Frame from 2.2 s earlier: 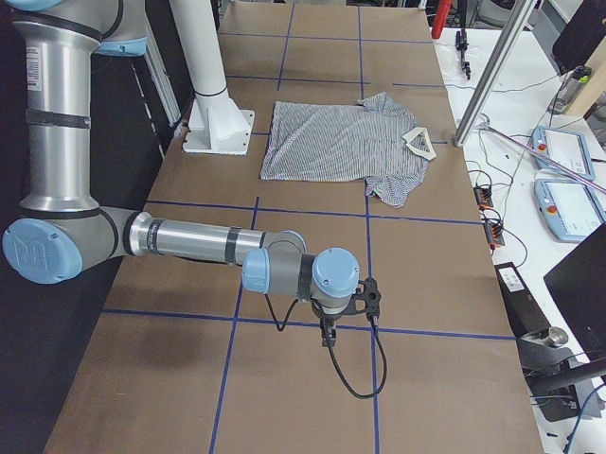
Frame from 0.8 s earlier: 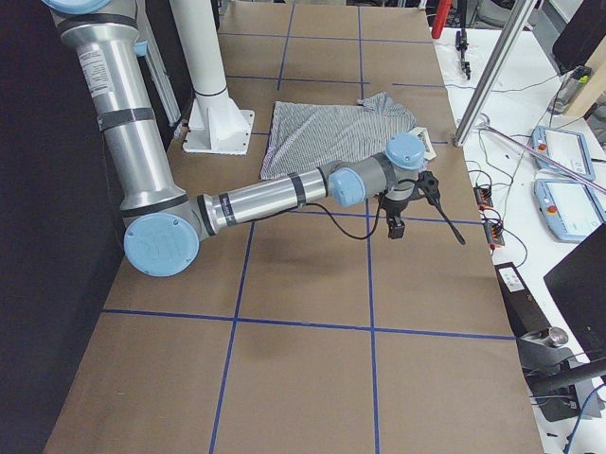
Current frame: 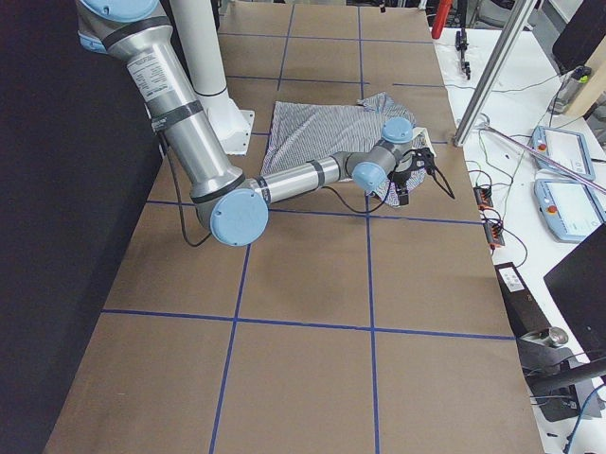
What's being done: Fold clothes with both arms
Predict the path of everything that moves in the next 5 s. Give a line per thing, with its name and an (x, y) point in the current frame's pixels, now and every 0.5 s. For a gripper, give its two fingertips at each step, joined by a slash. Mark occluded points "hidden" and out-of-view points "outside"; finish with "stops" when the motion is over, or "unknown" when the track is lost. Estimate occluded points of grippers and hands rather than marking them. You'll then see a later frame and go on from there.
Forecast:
robot's left gripper: (387, 8)/(383, 15) (388, 24)/(386, 31) (389, 26)/(387, 32) (389, 25)/(387, 32) (390, 25)/(388, 31) (391, 26)/(389, 32) (392, 27)/(390, 33) (392, 27)/(389, 34) (391, 32)/(389, 39) (384, 62)/(387, 69) (380, 85)/(385, 94)
robot's right gripper: (397, 183)/(402, 204) (400, 186)/(406, 205) (397, 194)/(402, 211) (396, 199)/(400, 214) (398, 204)/(399, 206) (395, 187)/(395, 188) (391, 160)/(392, 161) (396, 152)/(396, 153) (393, 144)/(397, 154) (384, 135)/(388, 152) (379, 146)/(382, 164)

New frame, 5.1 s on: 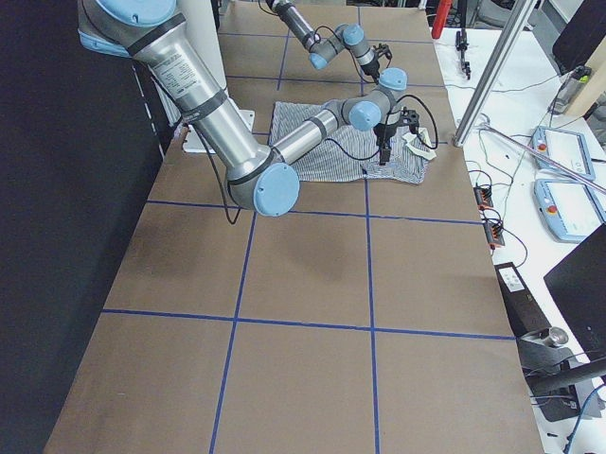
robot's left gripper: (380, 86)/(385, 95) (380, 88)/(384, 98) (382, 90)/(385, 100) (384, 95)/(386, 98) (386, 96)/(386, 96) (388, 89)/(388, 89) (392, 108)/(392, 108) (393, 119)/(395, 121) (375, 105)/(381, 112) (350, 76)/(353, 85) (340, 69)/(342, 78)
robot's right gripper: (378, 146)/(382, 164) (377, 149)/(380, 167) (378, 149)/(381, 167) (379, 147)/(383, 165) (379, 148)/(383, 166) (380, 149)/(383, 167) (380, 149)/(383, 168) (380, 149)/(383, 168) (372, 146)/(374, 166) (327, 157)/(325, 175) (294, 160)/(289, 177)

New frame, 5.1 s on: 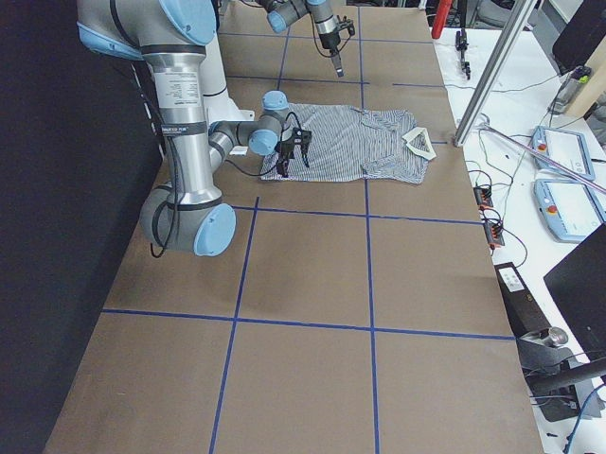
robot's left gripper: (339, 69)/(341, 78) (338, 70)/(340, 79) (339, 71)/(340, 80) (339, 71)/(340, 80) (339, 71)/(340, 79) (339, 70)/(340, 79) (321, 81)/(326, 90) (289, 95)/(295, 105) (278, 97)/(284, 108) (277, 99)/(282, 109) (279, 105)/(280, 107)
robot's right gripper: (292, 160)/(286, 177) (278, 162)/(271, 178) (274, 165)/(266, 180) (273, 168)/(266, 181) (271, 172)/(267, 179) (270, 174)/(270, 174) (271, 165)/(271, 165) (275, 154)/(275, 154) (276, 150)/(276, 151) stops

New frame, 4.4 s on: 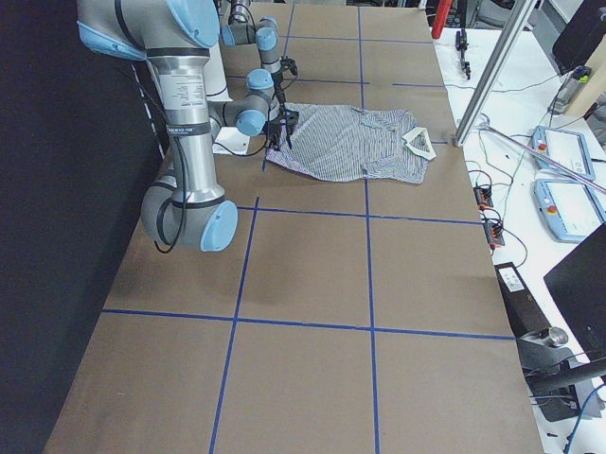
striped polo shirt: (346, 142) (346, 141) (346, 140) (343, 138) (339, 136) (336, 137) (333, 138) (334, 138) (341, 138) (345, 137) (348, 138)
robot's left gripper: (277, 98)/(283, 109) (279, 103)/(281, 108) (280, 104)/(280, 104) (278, 90)/(278, 90) (260, 80)/(260, 80) (248, 70)/(248, 70) (266, 70)/(266, 70) (302, 77)/(302, 77) (329, 81)/(329, 81) (351, 87)/(351, 88) (356, 94)/(357, 94)
robot's right gripper: (277, 150)/(277, 150) (278, 149)/(278, 149) (280, 148)/(280, 148) (277, 143)/(277, 143) (258, 136)/(258, 136) (243, 134)/(243, 134) (276, 140)/(276, 140) (318, 143)/(318, 143) (350, 150)/(350, 150) (370, 159)/(370, 159) (384, 166)/(384, 166)

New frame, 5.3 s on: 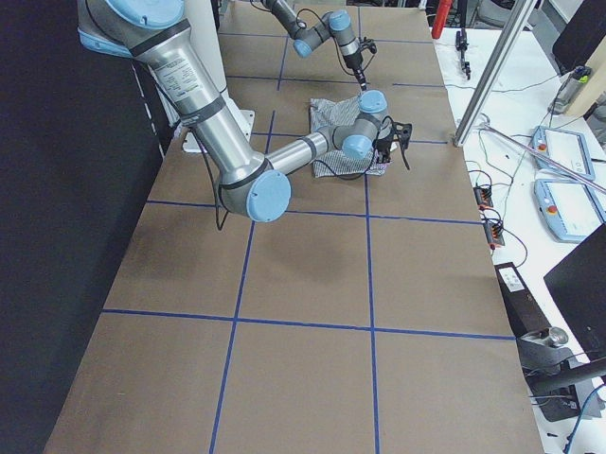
robot's left gripper: (363, 92)/(363, 92) (375, 88)/(375, 88) (375, 90)/(375, 90) (375, 90)/(375, 90) (374, 88)/(376, 92) (372, 81)/(377, 90) (371, 78)/(376, 86) stops
robot's right gripper: (387, 162)/(387, 162) (387, 160)/(387, 161) (389, 159)/(388, 159) (390, 156)/(390, 156) (390, 150)/(387, 162) (378, 140)/(375, 161) (348, 155)/(344, 173) (332, 161)/(328, 178) (323, 160)/(319, 176) (319, 164)/(316, 177) (319, 171)/(319, 173)

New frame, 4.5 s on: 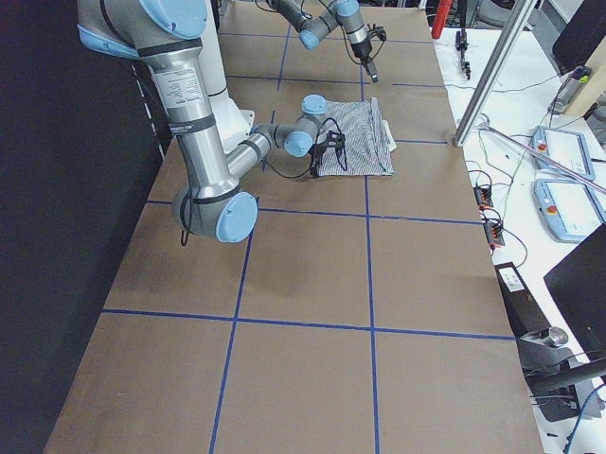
striped polo shirt: (352, 138) (341, 144) (330, 151) (318, 157) (302, 162) (285, 167) (282, 168) (282, 168) (282, 168) (282, 168) (293, 160)
robot's left gripper: (370, 77)/(375, 84) (370, 76)/(375, 84) (370, 76)/(375, 84) (369, 76)/(375, 83) (368, 76)/(374, 84) (346, 90)/(353, 97) (301, 109)/(310, 115) (287, 114)/(296, 121) (283, 117)/(291, 124) (284, 120)/(288, 124) (286, 119)/(287, 120)
robot's right gripper: (319, 165)/(316, 177) (319, 171)/(319, 172) (309, 174)/(309, 174) (260, 180)/(260, 181) (223, 179)/(221, 181) (239, 159)/(230, 171) (273, 126)/(263, 145) (280, 122)/(270, 142) stops

